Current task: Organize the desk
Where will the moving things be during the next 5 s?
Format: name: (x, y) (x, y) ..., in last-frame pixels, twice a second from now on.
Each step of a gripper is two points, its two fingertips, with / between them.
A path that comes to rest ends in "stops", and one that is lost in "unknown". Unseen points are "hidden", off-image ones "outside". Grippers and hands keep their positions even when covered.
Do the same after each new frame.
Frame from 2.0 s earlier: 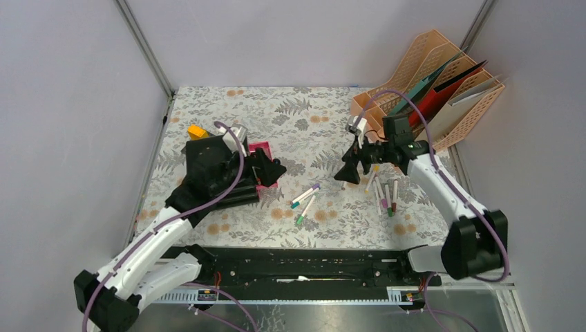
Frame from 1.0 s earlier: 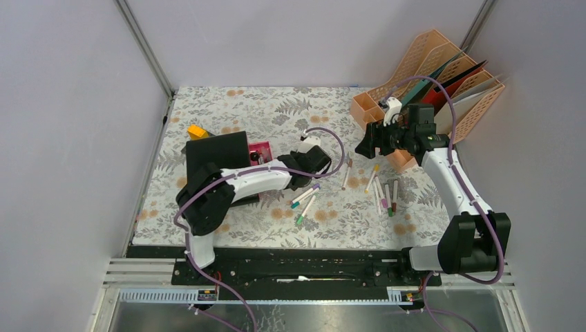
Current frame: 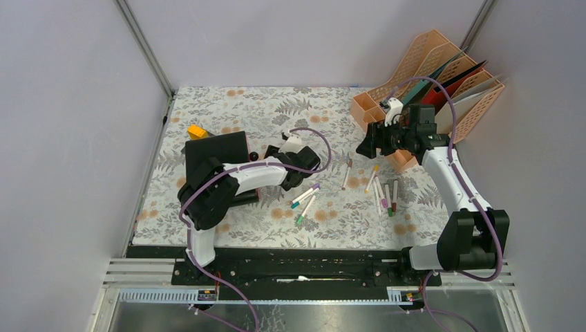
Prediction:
robot's left gripper: (260, 166)/(272, 168) (265, 165)/(282, 169) (279, 152)/(304, 163) (247, 133)/(271, 141) (242, 133)/(267, 142) (232, 132)/(258, 140) (211, 129)/(240, 133) (207, 128)/(236, 131) stops
robot's right gripper: (357, 150)/(372, 144) (354, 152)/(369, 146) (347, 159)/(357, 152) (312, 175)/(310, 155) (288, 171)/(278, 149) (271, 181)/(265, 161) (261, 180)/(258, 162) (257, 179)/(256, 164) (255, 178)/(255, 166) (255, 177)/(255, 170) (265, 175)/(265, 168)

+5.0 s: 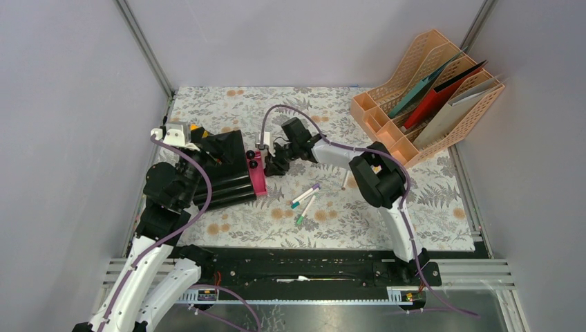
robot's left gripper: (205, 127)/(234, 130) (207, 127)/(236, 131) (228, 129)/(254, 137) (256, 152)/(275, 156) (295, 183)/(316, 193) (301, 202)/(322, 210) (303, 209)/(309, 211) (308, 209)/(310, 210) (315, 211)/(317, 212) (306, 195)/(308, 195) (280, 174)/(282, 175)
robot's right gripper: (267, 175)/(267, 168) (284, 175)/(284, 165) (294, 170)/(298, 149) (328, 192)/(332, 169) (354, 183)/(366, 163) (360, 178)/(376, 159) stops

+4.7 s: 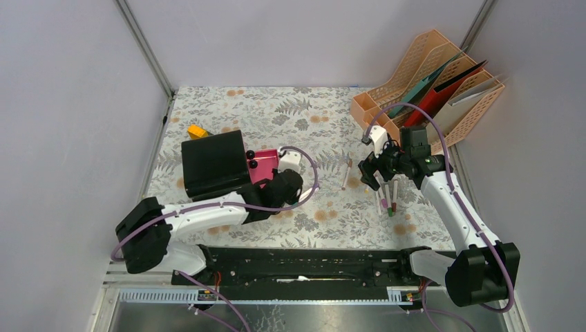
yellow-capped marker: (372, 178) (372, 178) (372, 178) (372, 178) (372, 178) (372, 178) (371, 179) (369, 180) (363, 181) (358, 180) (355, 179)
robot's left gripper: (293, 183)/(295, 184) (274, 169)/(276, 169) (266, 168)/(271, 168) (267, 166)/(282, 167) (283, 172)/(303, 177) (290, 179)/(309, 185) (290, 179)/(309, 186) (289, 180)/(308, 187) stops
robot's right gripper: (362, 179)/(378, 160) (362, 179)/(378, 160) (362, 179)/(378, 160) (361, 180)/(376, 161) (357, 184)/(372, 168) (362, 183)/(380, 172) (363, 184)/(380, 177) (362, 184)/(377, 178) (354, 185)/(369, 176) (350, 184)/(362, 175) (353, 178)/(355, 176)

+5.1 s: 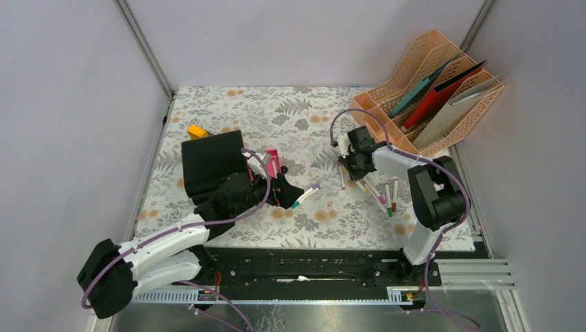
yellow-capped marker: (354, 179) (349, 179) (342, 178) (338, 178) (337, 178) (335, 179) (320, 178) hidden hidden hidden hidden
robot's left gripper: (285, 182)/(303, 190) (294, 188)/(308, 194) (310, 191)/(324, 197) (330, 187)/(342, 190) (344, 183)/(347, 183) (345, 183)/(345, 184) (327, 185)/(327, 185) (296, 177)/(297, 177) (275, 173)/(276, 173) (268, 170)/(273, 170) (271, 169)/(280, 169)
robot's right gripper: (353, 178)/(355, 176) (351, 180)/(353, 179) (339, 176)/(340, 175) (335, 175)/(335, 175) (334, 176)/(335, 175) (335, 176)/(336, 175) (337, 186)/(341, 176) (340, 188)/(345, 176) stops

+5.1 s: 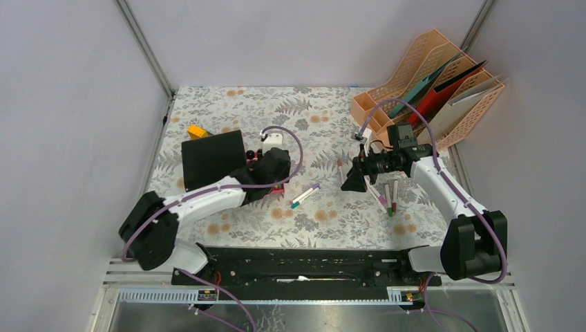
brown-capped marker: (342, 175) (342, 175) (342, 175) (342, 175) (342, 175) (344, 174) (344, 174) (337, 170) (328, 169) stops
robot's left gripper: (273, 169)/(286, 169) (275, 173)/(299, 177) (277, 176)/(299, 181) (276, 176)/(298, 182) (276, 178)/(297, 184) (280, 178)/(300, 184) (290, 182)/(307, 186) (301, 183)/(316, 186) (315, 183)/(329, 184) (326, 180)/(338, 179) (333, 175)/(335, 174)
robot's right gripper: (341, 188)/(347, 176) (342, 185)/(349, 173) (339, 179)/(351, 169) (333, 176)/(346, 168) (336, 174)/(345, 170) (341, 172)/(345, 169) (343, 169)/(343, 169) (335, 165)/(335, 165) (326, 164)/(326, 164) stops

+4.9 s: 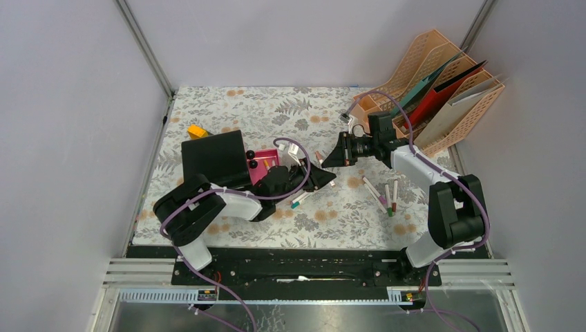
brown-capped marker: (325, 169) (320, 169) (310, 168) (287, 162) hidden hidden hidden hidden hidden hidden hidden
robot's left gripper: (333, 175)/(335, 174) (333, 175)/(334, 175) (316, 174)/(318, 174) (288, 171)/(290, 171) (277, 172)/(279, 172) (267, 173)/(270, 172) (263, 173)/(273, 172) (275, 173)/(293, 174) (278, 170)/(301, 175) (283, 169)/(303, 177) (286, 165)/(306, 174)
robot's right gripper: (323, 165)/(323, 165) (321, 166)/(324, 165) (324, 172)/(328, 166) (328, 172)/(332, 165) (330, 171)/(334, 164) (331, 170)/(335, 163) (331, 171)/(335, 164) (332, 172)/(337, 165) (343, 173)/(350, 161) (366, 190)/(377, 176) (371, 185)/(381, 176)

